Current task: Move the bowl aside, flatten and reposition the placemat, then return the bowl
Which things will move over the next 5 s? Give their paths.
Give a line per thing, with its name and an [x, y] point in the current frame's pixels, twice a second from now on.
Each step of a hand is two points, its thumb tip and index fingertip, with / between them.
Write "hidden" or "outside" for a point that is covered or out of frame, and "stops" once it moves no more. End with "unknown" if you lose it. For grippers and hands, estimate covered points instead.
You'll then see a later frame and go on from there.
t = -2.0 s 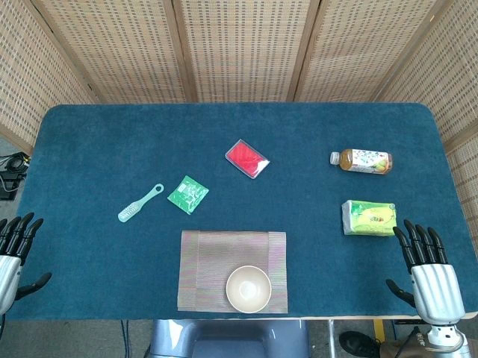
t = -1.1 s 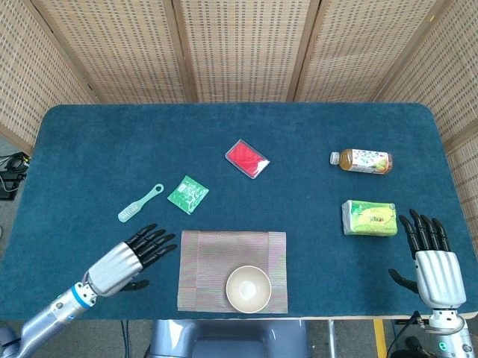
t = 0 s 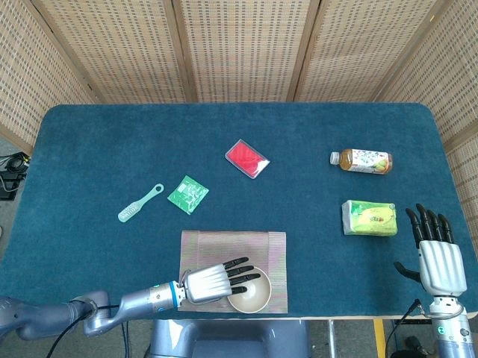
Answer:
beige bowl: [249, 289] [250, 288] [221, 223] [138, 177] [104, 173] [101, 178] stops
left robot hand: [223, 297]/[246, 289] [233, 288]/[244, 283] [202, 233]/[213, 222] [124, 195]/[128, 189] [97, 194]/[100, 173] [111, 219]/[120, 180] [146, 263]/[165, 242] [163, 294]/[180, 285] [172, 302]/[187, 295] [177, 304]/[190, 299] [183, 305]/[197, 300]
right robot hand: [396, 263]/[407, 210] [396, 263]/[408, 210] [394, 266]/[405, 211] [391, 266]/[400, 212] stops

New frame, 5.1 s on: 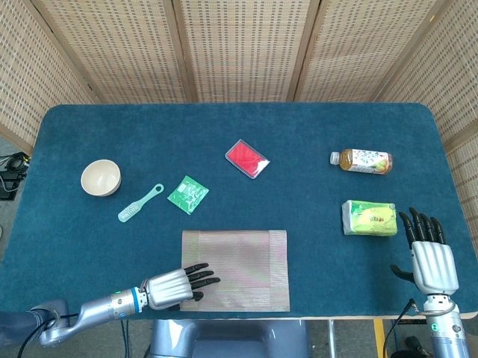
pinkish-brown woven placemat: [235, 271] [236, 271] [237, 270] [238, 269] [239, 269] [240, 268] [237, 266] [236, 250] [235, 232] stops
left robot hand: [184, 305]/[198, 300] [186, 304]/[199, 299] [187, 303]/[201, 298] [190, 302]/[201, 299] [193, 301]/[201, 299] [195, 300]/[200, 298] [206, 266]/[211, 263] [196, 189]/[201, 181] [179, 168]/[180, 142] [139, 180]/[130, 128] [75, 213]/[58, 157]
right robot hand: [391, 266]/[400, 213] [392, 266]/[401, 213] [392, 266]/[401, 213] [391, 267]/[400, 214] [391, 267]/[400, 214] [391, 267]/[400, 214] [390, 268]/[398, 215] [391, 267]/[400, 213] [388, 267]/[395, 215] [370, 275]/[363, 227] [330, 288]/[302, 256]

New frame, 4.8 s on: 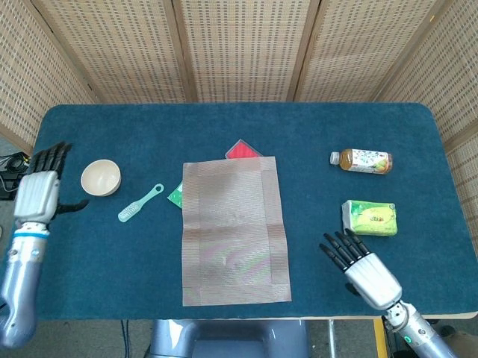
pinkish-brown woven placemat: [234, 233] [234, 233] [234, 233] [234, 233] [232, 230] [234, 234] [243, 241] [257, 229] [267, 212] stops
left robot hand: [87, 201]/[71, 145] [58, 231]/[40, 175] [63, 234]/[49, 177] [66, 235]/[55, 179] [68, 234]/[57, 178] [69, 234]/[58, 178] [71, 235]/[61, 179] [72, 236]/[64, 180] [77, 235]/[72, 181] [100, 230]/[106, 180] [131, 231]/[151, 191]
right robot hand: [347, 285]/[320, 245] [305, 294]/[276, 273] [287, 300]/[258, 283] [275, 297]/[249, 280] [267, 291]/[241, 274] [265, 289]/[259, 283] [284, 279]/[274, 272] [302, 229]/[276, 215] [308, 189]/[288, 175] [349, 197]/[334, 163] [373, 218]/[367, 172]

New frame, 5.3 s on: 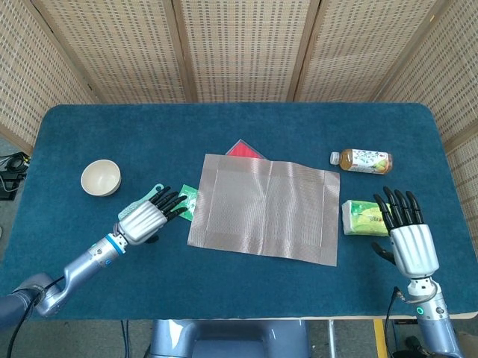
pinkish-brown woven placemat: [265, 210] [265, 210] [265, 210] [269, 209] [270, 209] [271, 209] [266, 213] [248, 225] [232, 235] [219, 241] [211, 244]
left robot hand: [158, 238]/[187, 209] [176, 243]/[206, 218] [186, 241]/[216, 219] [195, 239]/[221, 222] [201, 236]/[222, 222] [208, 229]/[218, 224] [204, 232]/[210, 229] [187, 252]/[192, 249] [171, 267]/[175, 264] [155, 273]/[160, 270] [145, 276]/[150, 273]

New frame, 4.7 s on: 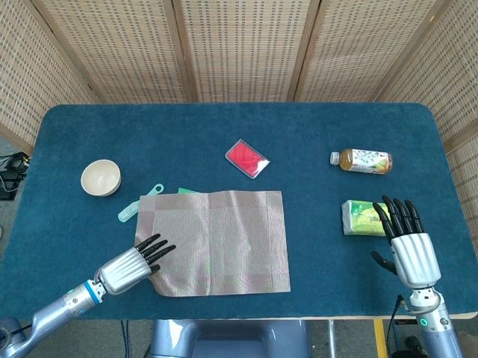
beige bowl: [101, 178] [101, 178] [101, 178] [101, 178] [101, 178] [107, 175] [137, 179] [187, 222] [210, 269] [207, 272] [202, 271]
left robot hand: [148, 275]/[153, 272] [143, 277]/[149, 274] [119, 246]/[131, 212] [92, 217]/[100, 177] [88, 203]/[92, 180] [97, 192]/[100, 182] [122, 194]/[124, 188] [166, 232]/[170, 229] [187, 273]/[192, 271] [181, 278]/[198, 264] [173, 278]/[207, 248]

